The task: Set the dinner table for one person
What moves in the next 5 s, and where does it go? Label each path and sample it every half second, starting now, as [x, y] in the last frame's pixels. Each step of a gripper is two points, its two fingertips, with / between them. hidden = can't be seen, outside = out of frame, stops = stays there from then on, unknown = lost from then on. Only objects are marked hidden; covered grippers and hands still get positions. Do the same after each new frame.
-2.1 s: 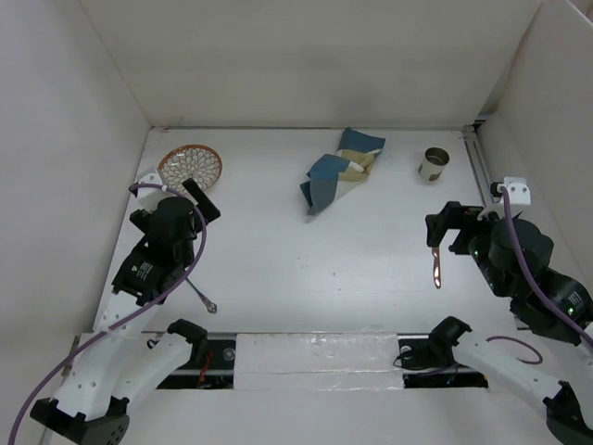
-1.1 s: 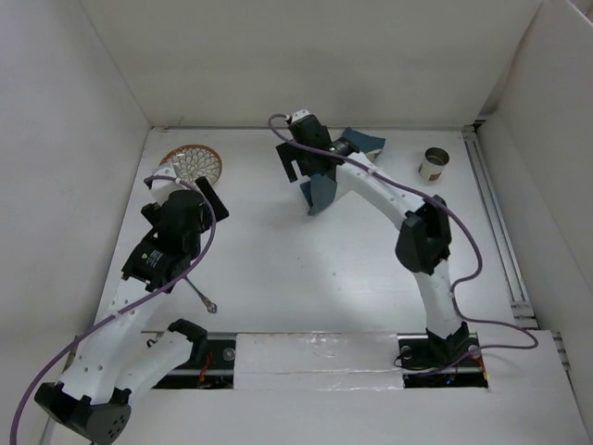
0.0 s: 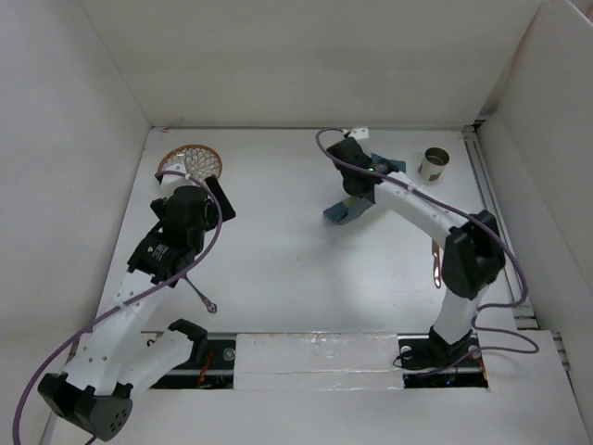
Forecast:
blue and tan checked placemat: [363, 190] [389, 221] [393, 221] [393, 221] [388, 220] [356, 216] [318, 213] stops
robot's left gripper: [189, 214]/[225, 200] [249, 212]/[279, 204] [324, 228]/[354, 226] [343, 227]/[365, 229] [357, 229]/[358, 229] [295, 185]/[296, 185] [259, 232]/[260, 232] [259, 236]/[260, 236] stops
robot's right gripper: [364, 182]/[365, 182] [384, 216]/[416, 226] [390, 211]/[422, 225] [411, 207]/[444, 224] [416, 209]/[448, 225] [386, 214]/[419, 223] [356, 243]/[385, 249] [347, 246]/[373, 252] [354, 243]/[380, 253] [357, 253]/[378, 269] [358, 244]/[369, 257]

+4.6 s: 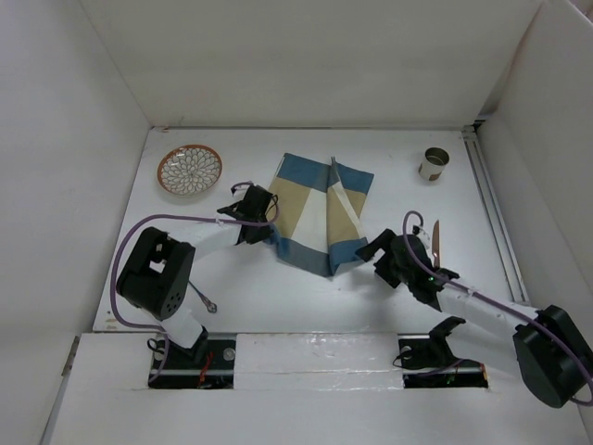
blue and tan checked placemat: [319, 213] [319, 213] [326, 195] [343, 188] [334, 170] [332, 142] [327, 171] [322, 203] stops
robot's left gripper: [264, 235]/[265, 235] [264, 235]/[265, 234] [269, 175]/[270, 174] [231, 142]/[232, 142] [256, 101]/[257, 100] [237, 73]/[238, 73] [250, 185]/[251, 185] [225, 185]/[252, 171] [284, 196]/[309, 184] [269, 200]/[295, 187] [266, 201]/[291, 187]
robot's right gripper: [357, 251]/[376, 269] [361, 249]/[362, 251] [383, 183]/[383, 183] [457, 170]/[457, 170] [427, 129]/[427, 129] [411, 87]/[411, 87] [394, 201]/[398, 202] [392, 187]/[422, 195] [362, 198]/[390, 201] [357, 205]/[385, 206] [356, 202]/[384, 202]

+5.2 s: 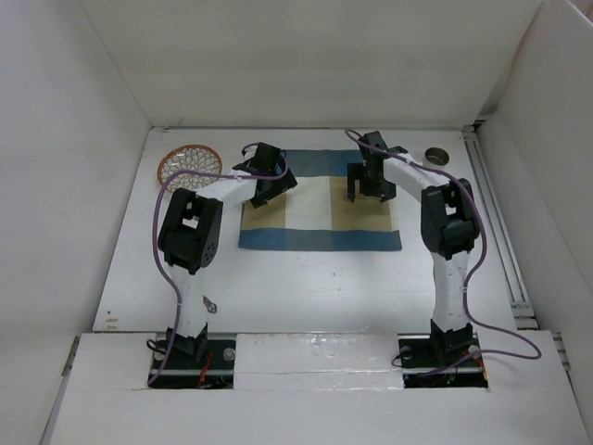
patterned plate with orange rim: [190, 170] [190, 170] [190, 170] [190, 170] [193, 166] [202, 161] [235, 153] [312, 173] [327, 183] [325, 189] [324, 191]
robot's left gripper: [266, 201]/[291, 187] [265, 201]/[291, 187] [240, 168]/[266, 149] [165, 206]/[179, 179] [181, 200]/[184, 194] [186, 185]/[186, 183] [209, 165]/[210, 164] [292, 189]/[293, 188] [301, 189]/[302, 188] [299, 194]/[304, 188] [281, 192]/[301, 174]
robot's right gripper: [355, 200]/[383, 200] [360, 199]/[388, 199] [361, 182]/[392, 183] [357, 199]/[387, 196] [370, 204]/[398, 195] [375, 209]/[403, 200] [380, 211]/[408, 201] [381, 215]/[410, 206] [383, 216]/[412, 208] [381, 217]/[410, 210] [379, 206]/[409, 204]

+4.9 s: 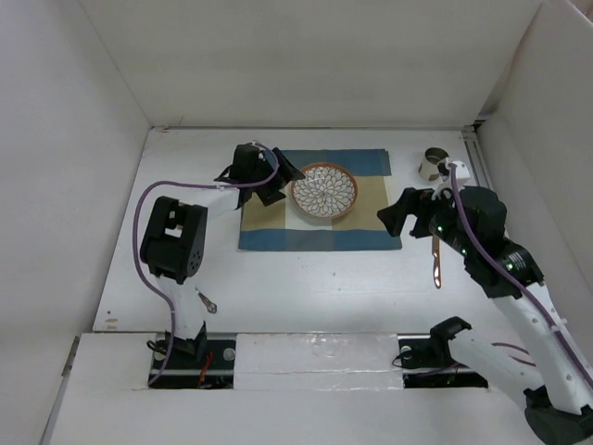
white metal cup: [434, 164] [434, 164] [434, 164] [433, 167] [387, 140] [377, 155] stops
robot's left gripper: [285, 194]/[303, 176] [242, 173]/[268, 153] [182, 203]/[212, 182] [186, 210]/[217, 193] [187, 211]/[218, 194] [187, 210]/[219, 194] [187, 209]/[219, 193] [178, 213]/[209, 193] stops
robot's right gripper: [379, 210]/[409, 206] [423, 161]/[452, 175] [442, 161]/[460, 173] [446, 170]/[447, 170] [402, 141]/[402, 142] [391, 155]/[392, 155] [380, 150]/[397, 156] [399, 138]/[429, 148] [419, 226]/[445, 243] [419, 240]/[444, 259] [423, 246]/[447, 265]

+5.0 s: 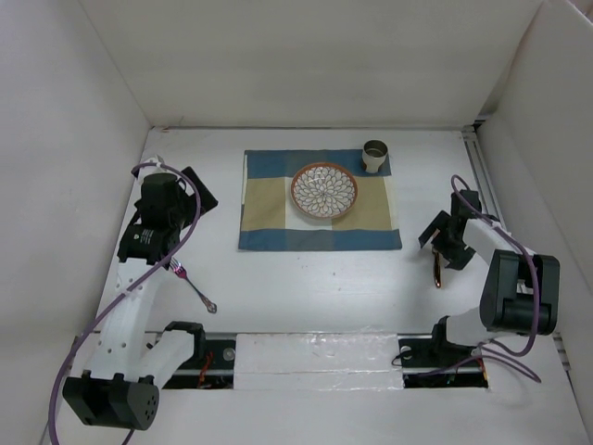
copper table knife: [436, 254] [436, 254] [432, 253] [423, 252] [422, 251] [420, 246] [406, 222] [380, 207] [374, 208] stops
robot's right gripper: [423, 246]/[447, 265] [423, 249]/[440, 261] [418, 249]/[435, 259] [416, 254]/[429, 260] [419, 258]/[420, 258] [416, 252]/[418, 253] [403, 220]/[405, 221] [378, 211]/[380, 211] [374, 212]/[376, 213] [373, 213]/[376, 214] [370, 204]/[387, 211]

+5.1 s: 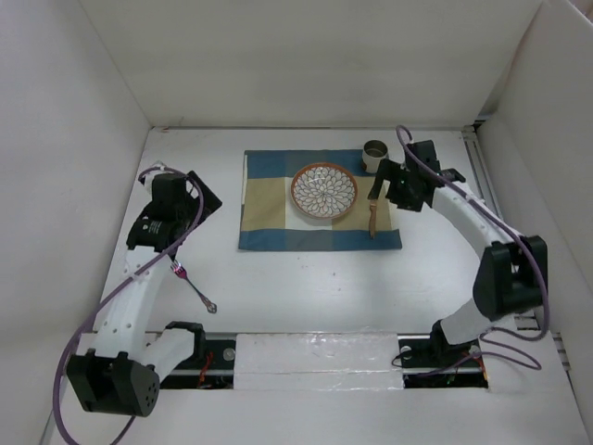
iridescent metal fork: [192, 285] [192, 285] [192, 285] [192, 284] [197, 267] [209, 234] [246, 183] [263, 195] [270, 203] stops
robot's left gripper: [188, 223]/[215, 200] [195, 281]/[213, 251] [182, 292]/[198, 264] [186, 280]/[196, 264] [191, 263]/[191, 262] [189, 219]/[190, 218] [259, 176]/[260, 176] [269, 190]/[271, 189] [270, 198]/[271, 197] [268, 200]/[269, 200] [265, 200]/[274, 198]
robot's right gripper: [369, 197]/[397, 206] [354, 197]/[381, 203] [363, 193]/[386, 200] [364, 193]/[386, 200] [364, 191]/[386, 198] [366, 190]/[388, 197] [371, 189]/[393, 197] [373, 190]/[396, 198] [370, 194]/[393, 202] stops

